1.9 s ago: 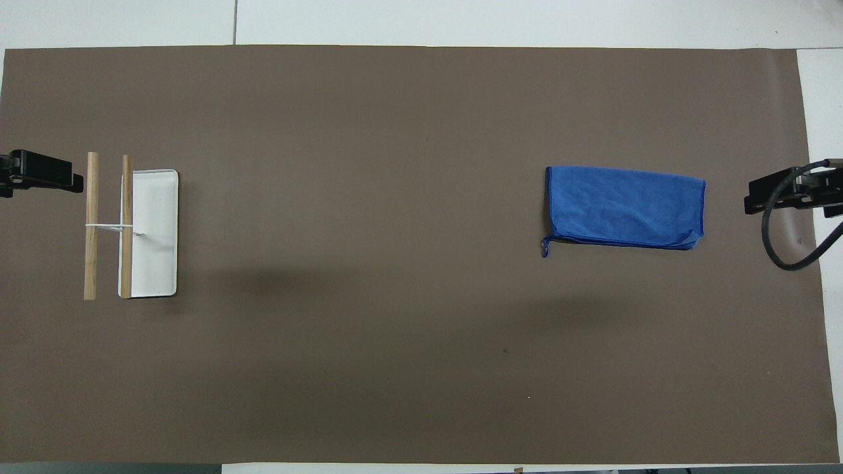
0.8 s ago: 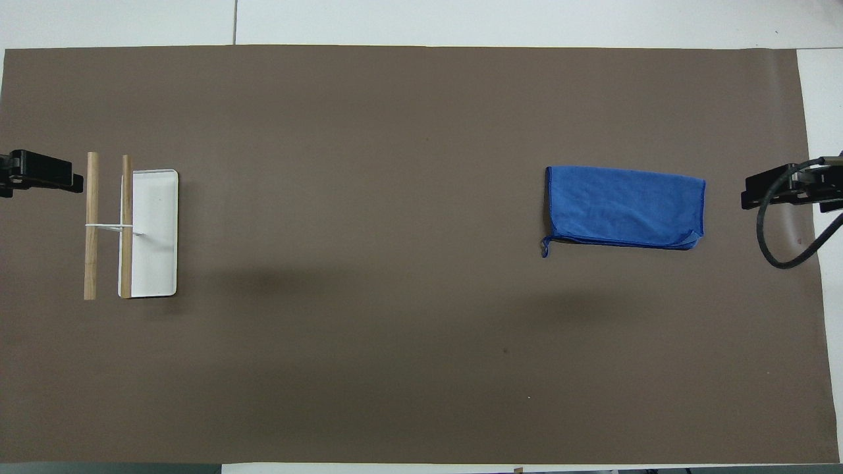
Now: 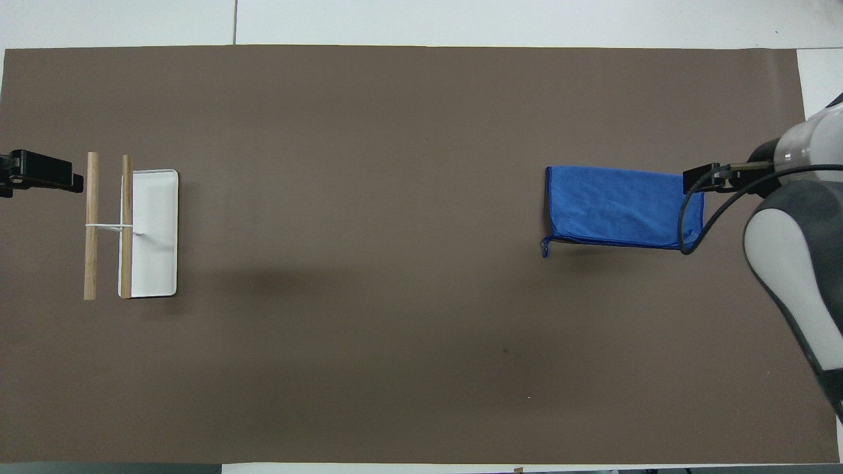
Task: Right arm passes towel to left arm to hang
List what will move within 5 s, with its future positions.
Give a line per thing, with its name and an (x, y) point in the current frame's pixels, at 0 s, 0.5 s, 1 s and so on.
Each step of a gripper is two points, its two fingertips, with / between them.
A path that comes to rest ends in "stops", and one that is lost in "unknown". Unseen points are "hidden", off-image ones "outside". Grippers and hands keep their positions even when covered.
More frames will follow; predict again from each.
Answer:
blue towel: (624, 207) (624, 207) (624, 207) (624, 208) (612, 204) (584, 174) (474, 129) (361, 111) (286, 125) (269, 132) (266, 133)
left gripper: (82, 179)/(82, 190) (82, 179)/(82, 190) (82, 179)/(82, 190) (82, 179)/(82, 190) (82, 179)/(82, 190) (82, 179)/(82, 190) (82, 179)/(82, 190) (84, 177)/(83, 187) (120, 156)/(96, 179) (186, 118)/(151, 166) (239, 99)/(216, 161)
right gripper: (685, 178)/(686, 192) (637, 190)/(638, 208) (622, 203)/(623, 221) (621, 210)/(623, 220) (616, 203)/(617, 212) (583, 161)/(585, 172) (476, 110)/(475, 122) (370, 89)/(366, 103) (299, 104)/(294, 118) (279, 113)/(274, 126) (275, 115)/(270, 128)

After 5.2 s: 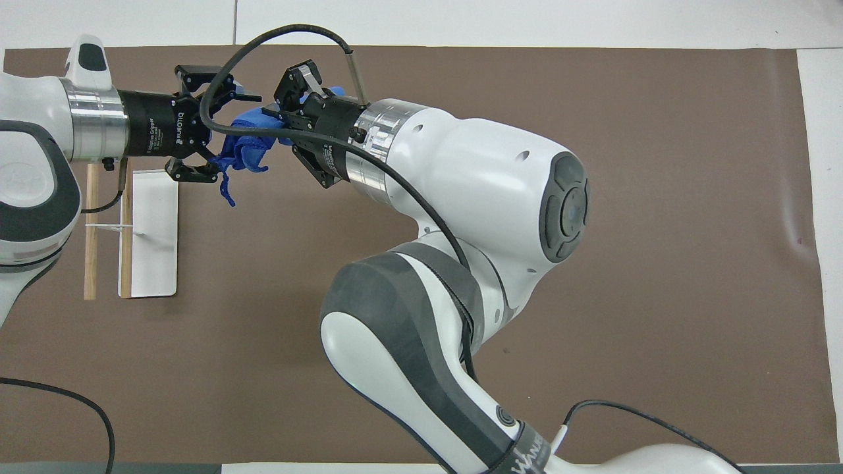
blue towel: (266, 133) (262, 135) (247, 141) (240, 141) (191, 142) (165, 172) (131, 202) (108, 211) (94, 212) stops
left gripper: (261, 99)/(237, 163) (246, 117)/(232, 147) (223, 123)/(218, 138) (200, 120)/(197, 131) (164, 114)/(160, 122) (132, 136)/(129, 144) (91, 169)/(89, 179) (51, 184)/(47, 193) (14, 187)/(11, 196) (9, 187)/(6, 196) (6, 187)/(3, 196)
right gripper: (275, 115)/(270, 128) (275, 113)/(269, 128) (274, 105)/(269, 133) (304, 88)/(306, 131) (419, 59)/(424, 81) (532, 91)/(532, 103) (611, 132)/(612, 144) (714, 170)/(714, 182) (747, 190)/(747, 202) stops

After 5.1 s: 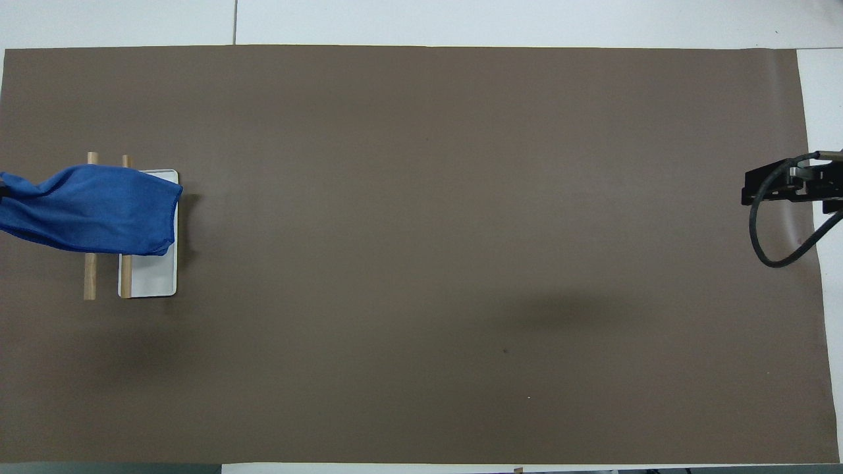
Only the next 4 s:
blue towel: (90, 209) (123, 211) stops
left gripper: (5, 187)/(3, 196) (28, 191)/(25, 200) (59, 184)/(56, 193) (73, 179)/(71, 189) (85, 174)/(84, 185) (76, 178)/(75, 190) stops

